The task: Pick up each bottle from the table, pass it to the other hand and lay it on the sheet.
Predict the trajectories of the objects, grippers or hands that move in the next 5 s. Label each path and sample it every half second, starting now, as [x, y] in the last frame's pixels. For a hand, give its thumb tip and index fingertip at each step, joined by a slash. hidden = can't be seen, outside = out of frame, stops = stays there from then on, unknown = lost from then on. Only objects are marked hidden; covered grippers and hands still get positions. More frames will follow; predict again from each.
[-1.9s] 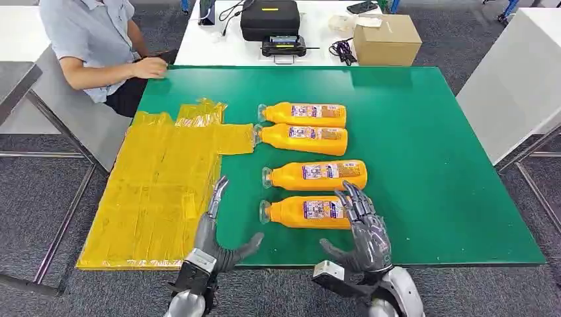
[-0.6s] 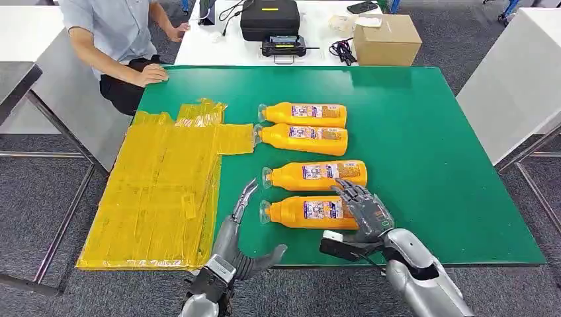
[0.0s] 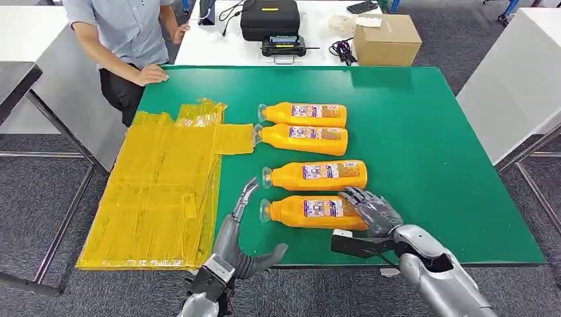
orange detergent bottle: [319, 212] [314, 215] [309, 218] [306, 218] [307, 187] [298, 180] [259, 197] [232, 207] [226, 209] [224, 206] [218, 194]
left robot hand: [286, 245]/[257, 178] [288, 246]/[261, 178] [291, 247]/[265, 178] [288, 243]/[257, 175] [249, 218]/[201, 161] [248, 237]/[228, 180] [251, 224]/[227, 169] [249, 216]/[225, 168] [240, 216]/[221, 180] [245, 214]/[221, 180] [239, 207]/[213, 175]
right robot hand: [338, 233]/[340, 193] [336, 234]/[335, 197] [333, 236]/[330, 201] [331, 236]/[325, 201] [330, 222]/[331, 178] [314, 217]/[325, 173] [283, 232]/[288, 183] [262, 242]/[264, 191] [257, 244]/[260, 194] [259, 251]/[264, 189] [265, 251]/[272, 190]
human hand on the left: [160, 67]/[168, 76] [150, 90]/[158, 97] [140, 112]/[147, 117] [136, 123]/[138, 132] [125, 110]/[125, 117] [114, 84]/[118, 95] [159, 90]/[162, 98] [186, 93]/[188, 100] [185, 93]/[187, 100] [193, 93]/[197, 100] [190, 92]/[193, 100]
human hand on the right: [180, 40]/[188, 29] [179, 46]/[191, 43] [178, 53]/[195, 57] [177, 53]/[194, 57] [160, 39]/[170, 48] [145, 85]/[152, 96] [169, 77]/[179, 86] [186, 70]/[198, 77] [192, 66]/[205, 70] [195, 64]/[209, 68] [195, 66]/[210, 70]

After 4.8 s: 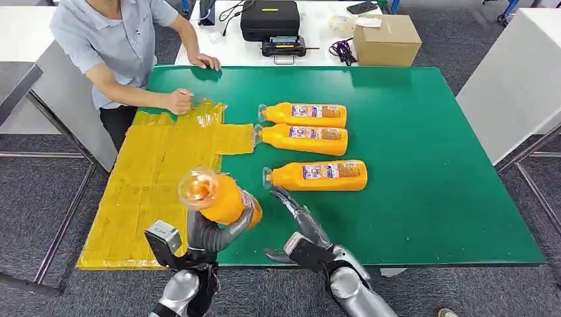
orange detergent bottle: [222, 199] [212, 186] [183, 180] [175, 187] [179, 187] [181, 187] [186, 183] [193, 184] [204, 186] [204, 186] [197, 185]
left robot hand: [251, 208]/[210, 181] [222, 205]/[218, 164] [195, 197]/[202, 161] [189, 200]/[194, 167] [194, 201]/[200, 165] [198, 201]/[203, 170] [203, 199]/[208, 164] [214, 199]/[218, 165] [237, 199]/[236, 152] [252, 194]/[240, 140] [264, 196]/[223, 135]
right robot hand: [265, 251]/[271, 191] [266, 250]/[274, 189] [267, 249]/[276, 187] [267, 249]/[277, 187] [268, 249]/[277, 187] [271, 246]/[282, 186] [274, 244]/[288, 184] [278, 243]/[292, 184] [284, 240]/[303, 182] [293, 229]/[321, 174] [321, 202]/[366, 158]
human hand on the left: [189, 91]/[192, 100] [191, 93]/[193, 101] [192, 93]/[194, 101] [194, 95]/[195, 102] [194, 95]/[196, 102] [196, 96]/[198, 103] [197, 97]/[199, 103] [197, 97]/[199, 103] [196, 99]/[197, 105] [194, 104]/[193, 112] [179, 174]/[170, 192]
human hand on the right: [195, 65]/[210, 68] [195, 67]/[209, 72] [194, 68]/[207, 74] [192, 68]/[204, 75] [190, 69]/[200, 75] [190, 70]/[199, 77] [190, 72]/[200, 78] [191, 71]/[201, 78] [169, 68]/[175, 77] [118, 64]/[114, 80] [112, 95]/[111, 107]
second person's hand: outside outside outside outside [547, 159]/[541, 174] [549, 161]/[542, 174] [558, 165]/[556, 172] outside outside outside outside

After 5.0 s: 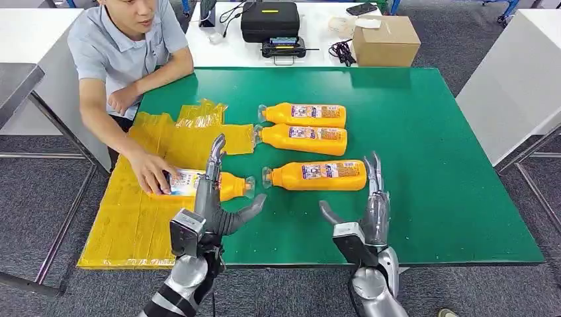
orange detergent bottle: [197, 185] [178, 172] [178, 172] [178, 172] [178, 172] [178, 172] [178, 172] [178, 172] [178, 172] [179, 153] [179, 122]
orange detergent bottle: [317, 176] [317, 176] [321, 182] [325, 189] stops
left robot hand: [264, 196]/[223, 135] [277, 201]/[238, 139] [281, 204]/[243, 140] [284, 207]/[248, 141] [288, 209]/[252, 144] [287, 213]/[250, 148] [287, 216]/[252, 153] [288, 219]/[253, 155] [289, 221]/[256, 157] [293, 223]/[262, 157] [298, 225]/[269, 156]
right robot hand: [321, 202]/[366, 158] [325, 198]/[347, 151] [319, 210]/[331, 164] [312, 222]/[314, 176] [313, 222]/[305, 178] [321, 216]/[311, 171] [336, 220]/[330, 173] [343, 215]/[343, 164] [346, 213]/[348, 168] [348, 211]/[351, 172] [347, 209]/[351, 175]
human hand on the left: [179, 174]/[170, 192] [237, 137]/[232, 153] [227, 122]/[224, 135] [217, 106]/[216, 117] [193, 72]/[195, 81] [163, 39]/[166, 47] [163, 45]/[153, 49] [165, 50]/[159, 53] [166, 48]/[170, 53] [169, 67]/[171, 76] [173, 99]/[166, 114]
human hand on the right: [112, 95]/[111, 107] [112, 95]/[111, 107] [114, 96]/[113, 108] [116, 97]/[115, 109] outside [115, 104]/[115, 113] [116, 101]/[115, 112] [116, 103]/[116, 114] [118, 108]/[121, 118] stops

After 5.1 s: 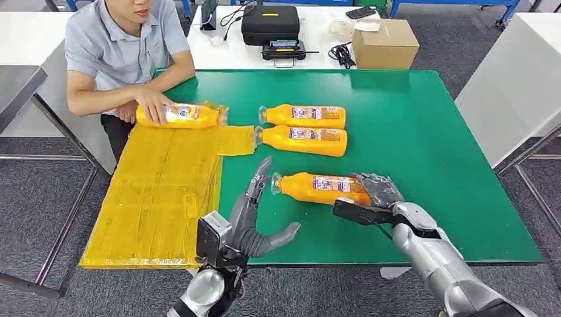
orange detergent bottle: [327, 189] [313, 183] [299, 177] [283, 175] [257, 191] [250, 200] [247, 198] [243, 194] [230, 181] [209, 176] [181, 183]
left robot hand: [299, 225]/[271, 156] [285, 218]/[256, 161] [271, 211]/[241, 165] [261, 206]/[231, 167] [265, 205]/[236, 159] [266, 204]/[243, 159] [262, 202]/[245, 169] [262, 199]/[241, 165] [249, 195]/[238, 157] [222, 196]/[231, 158] [200, 197]/[206, 164]
right robot hand: [347, 208]/[352, 175] [333, 208]/[337, 172] [318, 208]/[323, 169] [302, 211]/[307, 169] [280, 226]/[280, 183] [273, 233]/[273, 190] [271, 235]/[272, 192] [269, 240]/[269, 186] [270, 238]/[274, 184] [269, 236]/[275, 180] [271, 236]/[278, 180]
human hand on the left: [174, 105]/[165, 122] [170, 86]/[167, 99] [166, 67]/[169, 76] [163, 52]/[170, 58] stops

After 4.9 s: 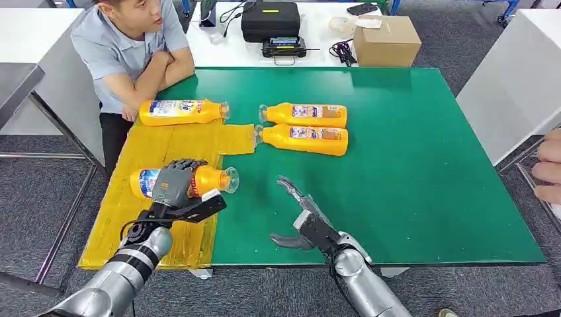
orange detergent bottle: [181, 182] [178, 187] [184, 184] [187, 182] [185, 187] [185, 187] [185, 187] [185, 187] [185, 187] [185, 187] [179, 164]
orange detergent bottle: [303, 138] [303, 138] [303, 138] [303, 138] [303, 138] [303, 138] [303, 138] [314, 156] [319, 202] [318, 209] [317, 208]
left robot hand: [200, 196]/[206, 162] [199, 201]/[205, 170] [208, 201]/[215, 167] [212, 200]/[218, 168] [222, 207]/[230, 171] [241, 209]/[248, 165] [263, 220]/[251, 164] [267, 228]/[246, 166] [267, 234]/[240, 168] [276, 240]/[250, 173] [284, 241]/[259, 175]
right robot hand: [271, 236]/[278, 180] [272, 236]/[278, 180] [270, 234]/[278, 179] [273, 232]/[281, 178] [278, 233]/[287, 180] [286, 234]/[300, 180] [314, 203]/[352, 166] [320, 202]/[366, 163] [323, 210]/[363, 165] [326, 219]/[354, 172] [330, 229]/[348, 182]
human hand on the left: [165, 53]/[171, 59] [165, 53]/[171, 59] [165, 55]/[172, 59] [165, 56]/[172, 60] [165, 55]/[172, 60] [165, 54]/[171, 59] [209, 67]/[212, 76] [274, 139]/[268, 147] [284, 192]/[274, 204] [276, 194]/[268, 206] [213, 162]/[208, 177]
human hand on the right: [123, 108]/[124, 118] [123, 108]/[124, 118] [124, 109]/[125, 120] [125, 110]/[126, 121] [125, 110]/[126, 120] [123, 108]/[124, 119] [116, 108]/[118, 118] [113, 103]/[112, 113] [114, 104]/[113, 115] stops
second person's hand: [547, 136]/[539, 151] [544, 148]/[536, 161] [534, 159]/[522, 171] [551, 153]/[541, 163] outside outside outside outside outside outside outside

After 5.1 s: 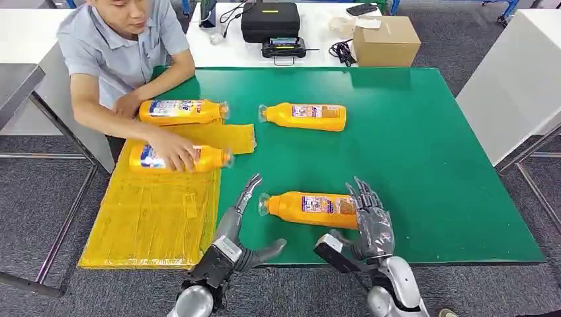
orange detergent bottle: [178, 158] [176, 140] stops
orange detergent bottle: [317, 208] [317, 208] [317, 208] [317, 208] [317, 207] [317, 207] [317, 207] [318, 201] [319, 193] [314, 187] [302, 184]
left robot hand: [285, 241]/[260, 175] [286, 239]/[263, 174] [290, 239]/[266, 173] [294, 243]/[273, 176] [293, 243]/[273, 178] [294, 245]/[276, 180] [295, 247]/[278, 182] [296, 248]/[280, 183] [298, 244]/[281, 178] [287, 222]/[258, 163] [262, 204]/[229, 166]
right robot hand: [331, 231]/[347, 184] [333, 230]/[347, 183] [331, 230]/[338, 183] [323, 236]/[325, 187] [324, 228]/[328, 180] [331, 228]/[335, 181] [337, 227]/[341, 181] [338, 222]/[342, 180] [338, 217]/[341, 183] [333, 218]/[341, 181] [321, 218]/[329, 180]
human hand on the left: [198, 154]/[193, 170] [178, 75]/[177, 87] [161, 62]/[162, 71] [116, 131]/[114, 140] [114, 131]/[118, 137] [110, 129]/[112, 137] [104, 124]/[106, 132] [97, 109]/[97, 118] [98, 108]/[95, 117] [97, 110]/[96, 120] [86, 95]/[87, 104]
human hand on the right: [116, 106]/[116, 117] [114, 108]/[115, 120] [127, 102]/[131, 113] [139, 90]/[140, 100] [134, 89]/[138, 100] [131, 87]/[134, 98] [129, 86]/[131, 97] [133, 89]/[133, 99] [140, 92]/[140, 102] stops

